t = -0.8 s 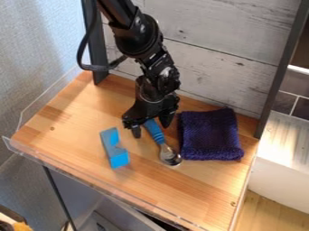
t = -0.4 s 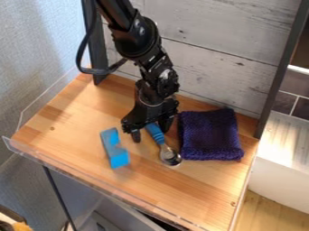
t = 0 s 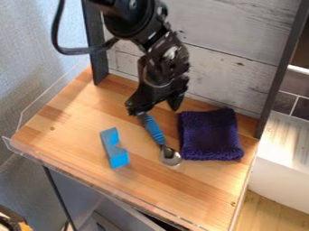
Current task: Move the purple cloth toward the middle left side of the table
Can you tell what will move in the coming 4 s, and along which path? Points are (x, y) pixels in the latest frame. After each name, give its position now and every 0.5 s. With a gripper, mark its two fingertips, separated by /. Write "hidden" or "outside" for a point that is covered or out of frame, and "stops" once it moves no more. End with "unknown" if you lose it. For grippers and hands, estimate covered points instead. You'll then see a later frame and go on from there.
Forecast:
purple knitted cloth: (210, 135) (210, 135) (210, 135) (210, 132) (179, 128) (149, 121) (125, 114) (117, 115) (109, 117)
blue-handled spoon: (160, 140) (160, 140) (160, 140) (160, 140) (143, 142) (122, 139) (101, 132) (94, 133) (86, 135)
blue arch block: (114, 148) (114, 148) (114, 148) (114, 148) (114, 148) (107, 149) (95, 150) (89, 153) (82, 155)
black robot gripper: (143, 122)/(175, 111) (190, 126)/(219, 113) (211, 137)/(232, 123) (216, 140)/(233, 127) (186, 135)/(200, 122) (156, 127)/(168, 114) (131, 117)/(142, 105) (124, 119)/(135, 106) (117, 120)/(127, 106)

